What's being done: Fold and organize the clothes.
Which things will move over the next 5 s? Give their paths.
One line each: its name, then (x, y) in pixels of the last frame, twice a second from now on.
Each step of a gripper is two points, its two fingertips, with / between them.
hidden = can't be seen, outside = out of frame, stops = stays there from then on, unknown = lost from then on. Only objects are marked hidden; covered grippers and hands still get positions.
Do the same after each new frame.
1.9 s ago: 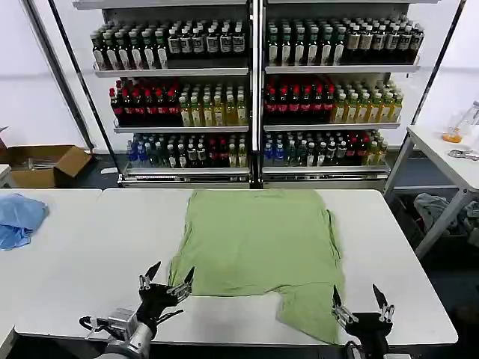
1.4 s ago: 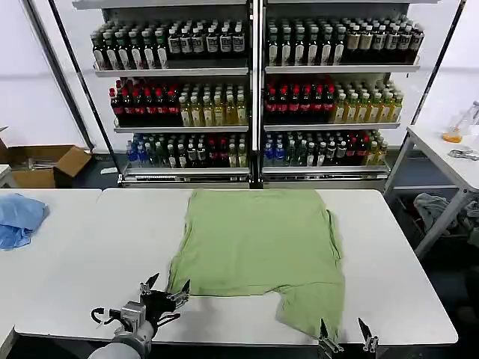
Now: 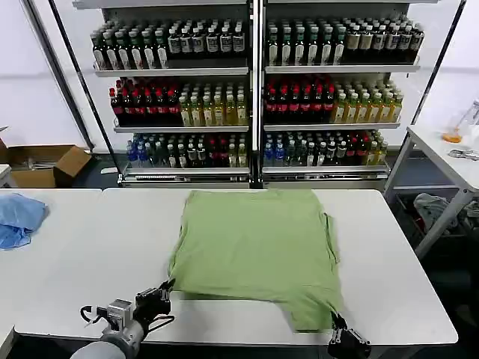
light green shirt: (259, 252) (258, 242) (257, 236) (256, 234) (255, 233) (255, 233) (255, 233) (255, 234) (256, 243) (255, 259) (254, 273)
robot's left gripper: (175, 278)/(176, 278) (172, 257)/(173, 258) (176, 250)/(177, 250) (180, 243)/(186, 245) (171, 239)/(194, 244) (168, 246)/(188, 249) (183, 253)/(183, 253) (185, 255)/(185, 255) (180, 261)/(181, 261) (161, 283)/(186, 288) (153, 279)/(180, 284)
robot's right gripper: (338, 302)/(338, 302) (348, 271)/(348, 271) (345, 244)/(345, 244) (332, 235)/(332, 235) (309, 238)/(334, 233) (314, 252)/(339, 249) (325, 260)/(325, 260) (326, 260)/(326, 260) (329, 272)/(329, 272) (321, 303)/(349, 298) (330, 283)/(360, 277)

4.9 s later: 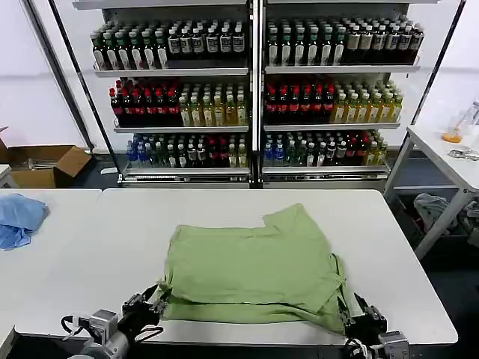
light green shirt: (254, 273) (254, 273) (254, 273) (254, 273) (253, 273) (253, 273) (252, 272) (252, 277) (252, 283) (252, 288) (252, 289)
robot's left gripper: (153, 284)/(180, 290) (151, 250)/(177, 253) (165, 227)/(188, 230) (172, 224)/(191, 226) (186, 229)/(186, 229) (186, 225)/(187, 225) (184, 217)/(185, 217) (185, 224)/(185, 224) (185, 243)/(185, 243) (174, 251)/(197, 258) (165, 256)/(190, 262)
robot's right gripper: (330, 289)/(360, 283) (322, 247)/(348, 244) (306, 215)/(329, 214) (291, 207)/(312, 206) (295, 215)/(295, 215) (294, 213)/(294, 213) (305, 204)/(305, 204) (317, 217)/(317, 217) (324, 243)/(324, 243) (308, 256)/(333, 254) (309, 257)/(335, 254)

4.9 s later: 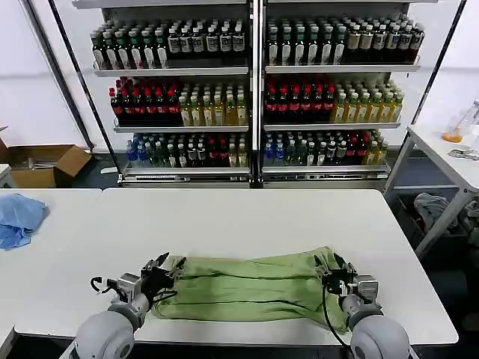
light green shirt: (252, 289) (252, 289) (243, 287) (218, 281) (206, 276) (201, 271) (201, 271) (203, 273) (205, 274) stops
robot's left gripper: (167, 252)/(192, 259) (166, 265)/(185, 268) (179, 276)/(179, 276) (161, 269)/(161, 269) (101, 234)/(102, 234) (162, 228)/(163, 227) (207, 242)/(224, 234) (224, 243)/(242, 237) (174, 247)/(196, 244) (167, 260)/(188, 256) (184, 262)/(185, 262)

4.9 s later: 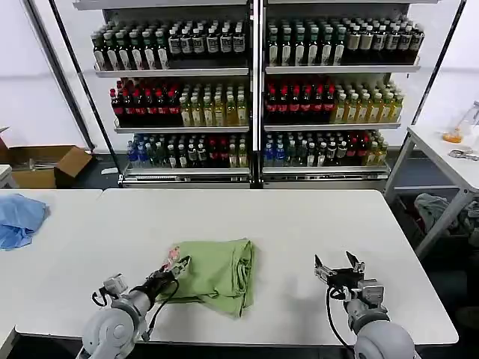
light green shirt: (207, 274) (212, 274) (184, 264) (135, 247) (138, 242) (174, 246) (211, 250) (217, 250) (216, 250) (223, 245) (239, 239)
robot's left gripper: (183, 262)/(184, 262) (184, 262)/(185, 261) (162, 243)/(163, 243) (90, 202)/(91, 201) (162, 222)/(163, 222) (224, 225)/(248, 227) (244, 219)/(268, 221) (182, 219)/(207, 217) (149, 224)/(174, 221) (141, 227)/(166, 224) (145, 230)/(170, 227)
robot's right gripper: (316, 252)/(343, 249) (317, 251)/(343, 248) (316, 249)/(343, 246) (314, 245)/(341, 242) (317, 246)/(345, 243) (323, 244)/(351, 241) (312, 241)/(339, 239) (271, 236)/(294, 238) (257, 233)/(257, 233) (252, 232)/(252, 232) (265, 223)/(286, 223)

